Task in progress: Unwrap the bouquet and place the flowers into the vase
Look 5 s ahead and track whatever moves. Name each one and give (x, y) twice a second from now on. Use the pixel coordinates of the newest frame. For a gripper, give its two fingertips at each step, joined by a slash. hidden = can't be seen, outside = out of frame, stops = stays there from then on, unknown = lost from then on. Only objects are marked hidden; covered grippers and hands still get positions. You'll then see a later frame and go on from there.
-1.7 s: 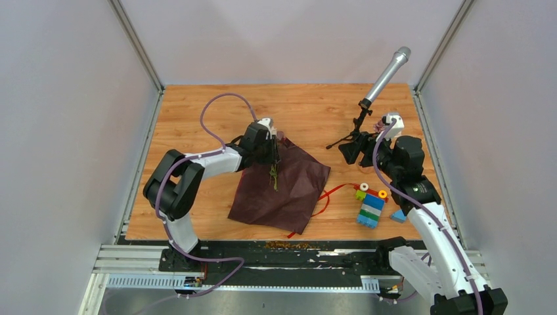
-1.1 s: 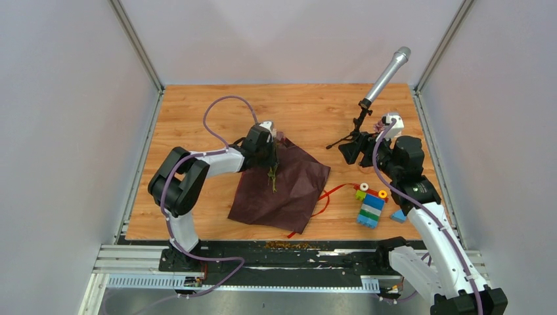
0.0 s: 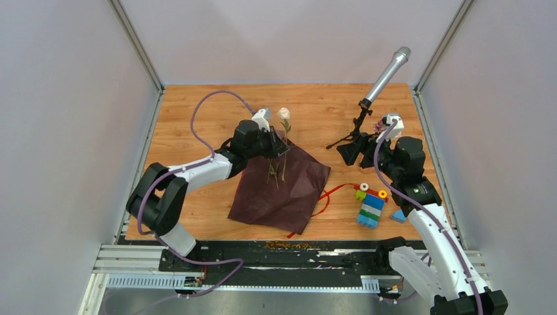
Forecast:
cream rose with stem: (285, 144) (288, 147) (291, 150) (294, 154) (322, 137) (383, 128) (392, 126) (393, 124) (389, 128) (384, 137) (382, 142)
robot's left gripper: (289, 148)/(289, 148) (296, 150)/(296, 150) (299, 164)/(299, 164) (299, 165)/(299, 166) (257, 141)/(274, 148) (199, 146)/(224, 146) stops
robot's right gripper: (338, 147)/(355, 145) (314, 148)/(325, 142) (293, 149)/(298, 143) (292, 146)/(292, 146) (319, 130)/(320, 129) (381, 120)/(382, 120) (386, 119)/(387, 119) (396, 113)/(397, 113) (387, 121)/(388, 122) (384, 132)/(385, 132) (380, 140)/(382, 140)

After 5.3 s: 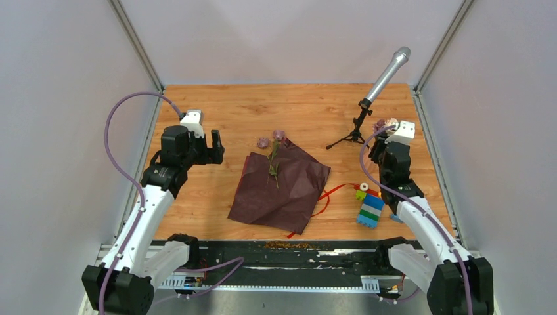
mauve rose with thin stem: (269, 162) (269, 162) (269, 162) (269, 162) (269, 162) (269, 162) (270, 162) (272, 161) (277, 146) (287, 138) (294, 138)
robot's left gripper: (198, 148)/(223, 149) (200, 148)/(224, 149) (225, 159)/(246, 160) (261, 171)/(276, 169) (274, 172)/(284, 171) (272, 173)/(281, 172) (274, 174)/(277, 174) (276, 175)/(276, 175) (276, 157)/(276, 157) (287, 157)/(287, 157) (292, 163)/(292, 163)
robot's right gripper: (377, 142)/(386, 144) (374, 143)/(401, 149) (376, 127)/(402, 131) (358, 132)/(379, 133) (353, 137)/(373, 136) (349, 138)/(369, 137) (347, 139)/(367, 138) (347, 141)/(366, 140) (339, 141)/(357, 138) (320, 141)/(330, 133) (294, 148)/(298, 141)

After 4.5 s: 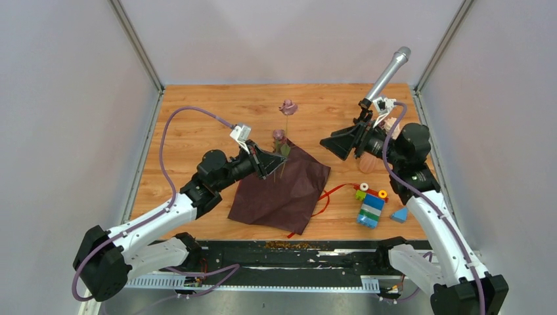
mauve rose with thin stem: (286, 138) (294, 138) (301, 138) (309, 138) (337, 134) (367, 130) (386, 129) (383, 133) (380, 139) (376, 142) (371, 144)
robot's left gripper: (286, 157)/(286, 157) (292, 163)/(292, 163) (292, 165)/(292, 165) (283, 160)/(295, 174) (224, 134)/(245, 140) (199, 143)/(224, 147) (205, 145)/(229, 149) (208, 145)/(231, 150) (209, 145)/(233, 150) (221, 147)/(243, 153) (235, 158)/(256, 160)
robot's right gripper: (321, 140)/(331, 133) (294, 148)/(298, 141) (287, 143)/(287, 142) (298, 137)/(298, 137) (349, 122)/(350, 122) (388, 118)/(389, 118) (387, 120)/(388, 120) (383, 126)/(384, 126) (380, 136)/(380, 136) (377, 138)/(387, 141) (374, 137)/(397, 143)

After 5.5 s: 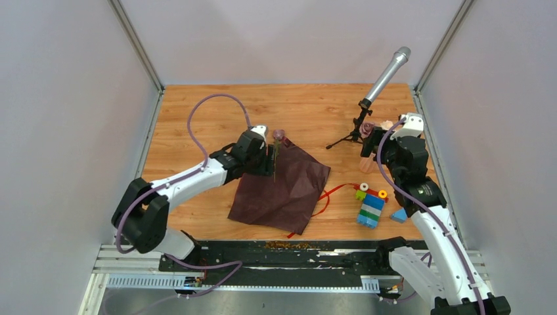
mauve rose with leafy stem: (278, 156) (278, 156) (278, 156) (279, 156) (284, 150) (293, 139) (301, 128) (306, 126) (308, 127) (320, 128) (378, 125)
robot's left gripper: (259, 168)/(275, 169) (268, 178)/(281, 180) (271, 179)/(278, 180) (275, 178)/(276, 179) (274, 171)/(274, 171) (277, 154)/(277, 154) (293, 162)/(293, 162) (297, 167)/(297, 167) (298, 169)/(298, 169) (284, 158)/(298, 170) (215, 142)/(237, 144)
robot's right gripper: (365, 139)/(389, 143) (351, 144)/(374, 146) (348, 145)/(370, 147) (347, 145)/(369, 147) (347, 146)/(368, 147) (334, 144)/(352, 142) (304, 143)/(312, 139) (298, 133)/(303, 131) (300, 130)/(301, 130) (314, 127)/(315, 127) (382, 126)/(383, 126)

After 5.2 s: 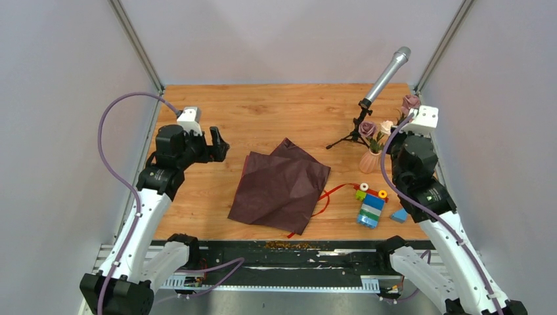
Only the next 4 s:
mauve rose with leafy stem: (400, 124) (396, 127) (395, 128) (392, 130) (387, 134) (383, 138) (380, 140) stops
robot's left gripper: (205, 145)/(228, 145) (190, 144)/(216, 144) (187, 144)/(213, 145) (187, 144)/(213, 145) (188, 144)/(214, 145) (188, 144)/(214, 145) (188, 144)/(214, 145) (186, 145)/(212, 145) (158, 135)/(188, 131)
robot's right gripper: (395, 127)/(396, 127) (393, 125)/(394, 125) (393, 126)/(394, 126) (389, 123)/(390, 123) (385, 128)/(385, 128) (380, 138)/(380, 139) (375, 139)/(386, 141) (371, 142)/(398, 148) (384, 125)/(416, 129)

